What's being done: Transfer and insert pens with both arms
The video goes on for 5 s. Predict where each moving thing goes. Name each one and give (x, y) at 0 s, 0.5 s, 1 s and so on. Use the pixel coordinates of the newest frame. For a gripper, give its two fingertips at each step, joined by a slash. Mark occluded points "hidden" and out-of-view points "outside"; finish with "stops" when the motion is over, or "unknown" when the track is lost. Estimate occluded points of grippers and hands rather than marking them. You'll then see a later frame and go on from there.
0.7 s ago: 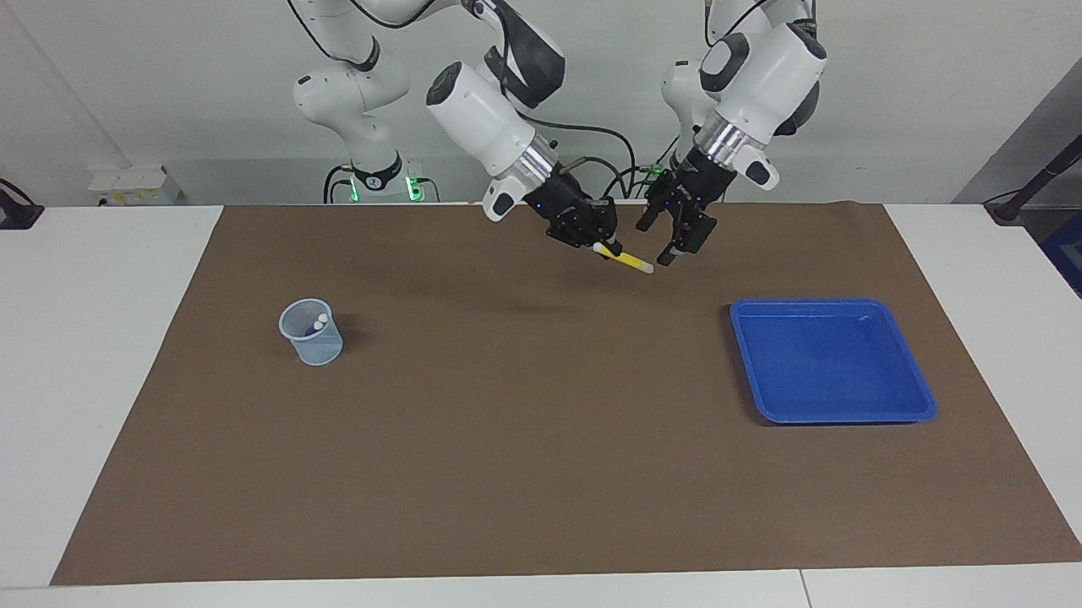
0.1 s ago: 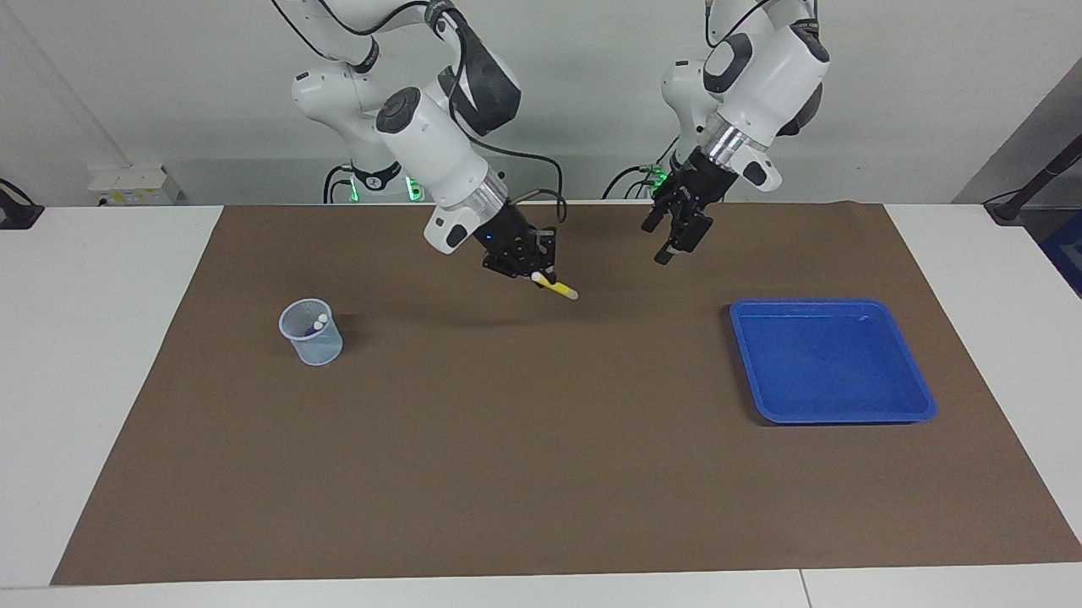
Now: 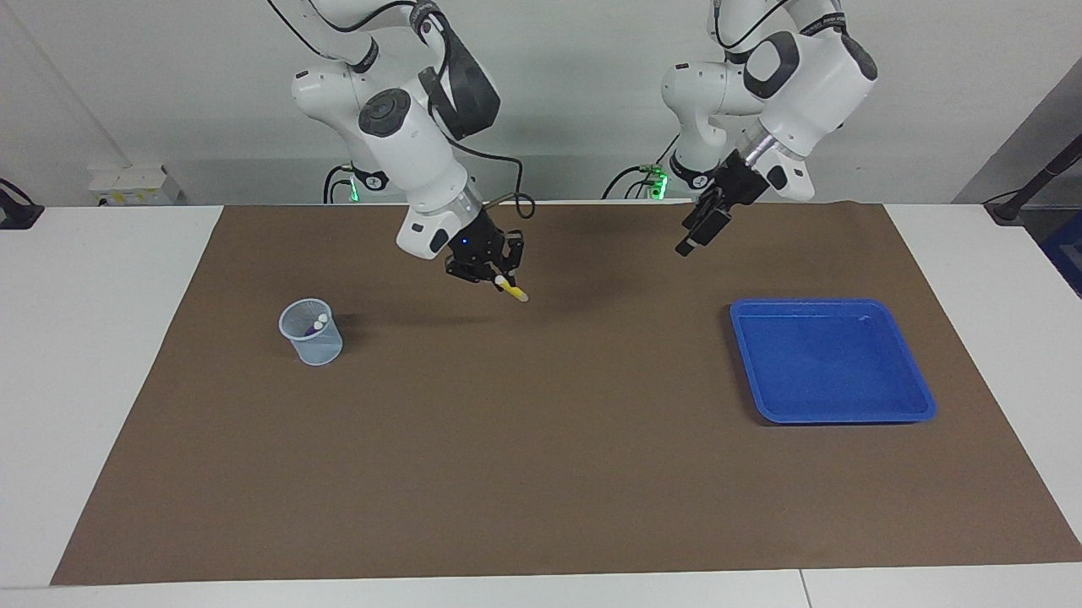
yellow pen: (511, 289) (416, 290) (322, 292) (313, 311) (316, 321) stops
robot's left gripper: (677, 254)/(681, 229) (743, 233)/(770, 221) (802, 218)/(846, 218) (829, 222)/(881, 221) (830, 224)/(882, 223) (807, 228)/(862, 228) (811, 225)/(870, 228) (810, 227)/(869, 229) (814, 227)/(874, 228) stops
robot's right gripper: (508, 288)/(517, 284) (377, 284)/(387, 279) (315, 292)/(324, 286) (308, 309)/(316, 303) (298, 319)/(333, 294) (332, 316)/(374, 287) (352, 312)/(396, 284) (367, 297)/(413, 272) (322, 254)/(376, 230) (289, 212)/(349, 190) (287, 206)/(349, 189)

